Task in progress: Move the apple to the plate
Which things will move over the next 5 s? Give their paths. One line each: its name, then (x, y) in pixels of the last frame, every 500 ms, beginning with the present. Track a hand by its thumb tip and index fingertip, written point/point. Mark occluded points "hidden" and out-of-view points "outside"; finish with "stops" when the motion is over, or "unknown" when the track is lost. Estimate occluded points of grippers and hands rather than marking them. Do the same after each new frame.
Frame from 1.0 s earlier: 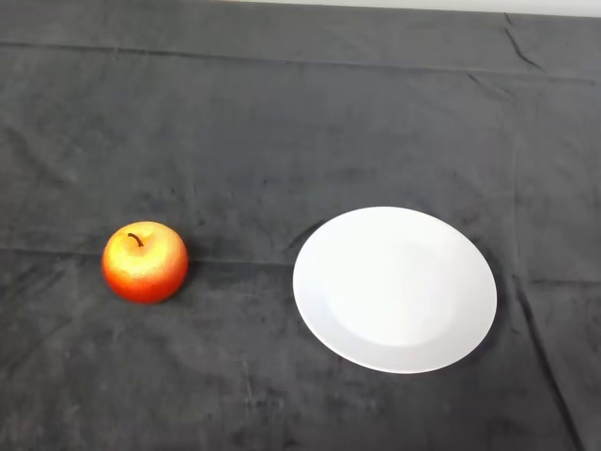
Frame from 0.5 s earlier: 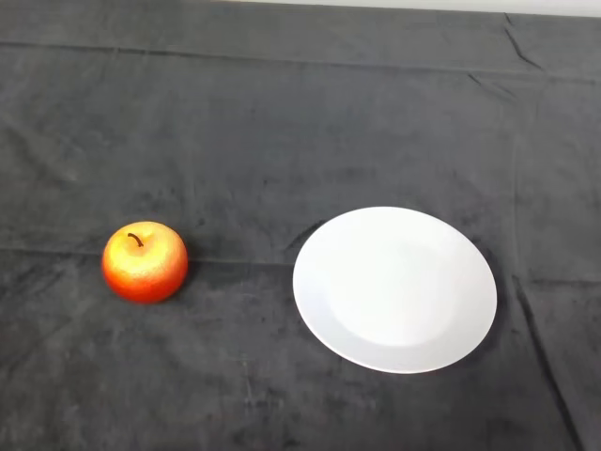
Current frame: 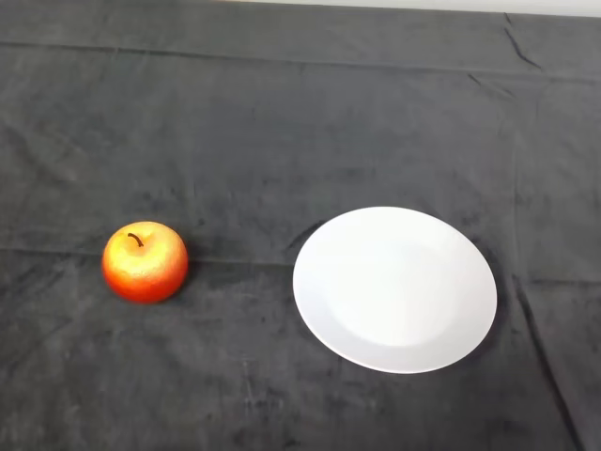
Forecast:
red and yellow apple: (145, 262) (145, 262) (145, 262) (145, 262) (145, 262) (145, 262) (154, 264) (188, 280) (212, 274) (282, 255) (380, 298)
black robot hand: outside outside outside (43, 308)/(0, 179) (135, 319)/(0, 179) (178, 326)/(57, 170) (218, 327)/(128, 162) (232, 319)/(220, 224) (255, 317)/(247, 220) (322, 301)/(318, 197) (407, 355)/(436, 250)

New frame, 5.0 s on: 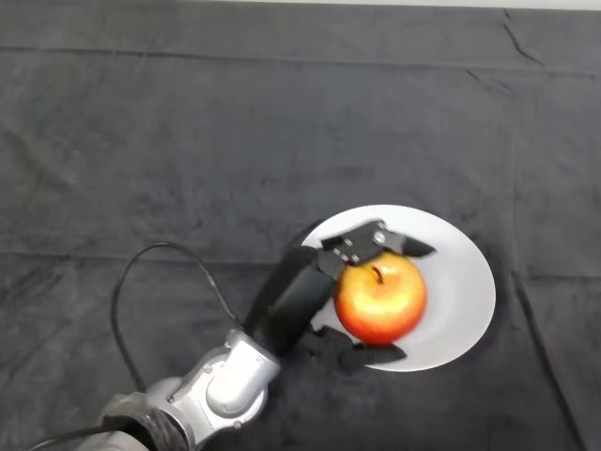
red and yellow apple: (380, 298) (394, 304) (393, 270) (393, 249) (396, 260) (365, 281) (403, 274) (409, 274) (382, 281) (382, 272) (384, 262)
black robot hand: (407, 355)/(436, 250) (412, 363)/(455, 265) (401, 339)/(433, 195) (347, 326)/(364, 151) (254, 303)/(212, 101) (141, 309)/(29, 124) (68, 311)/(0, 160) outside outside outside outside

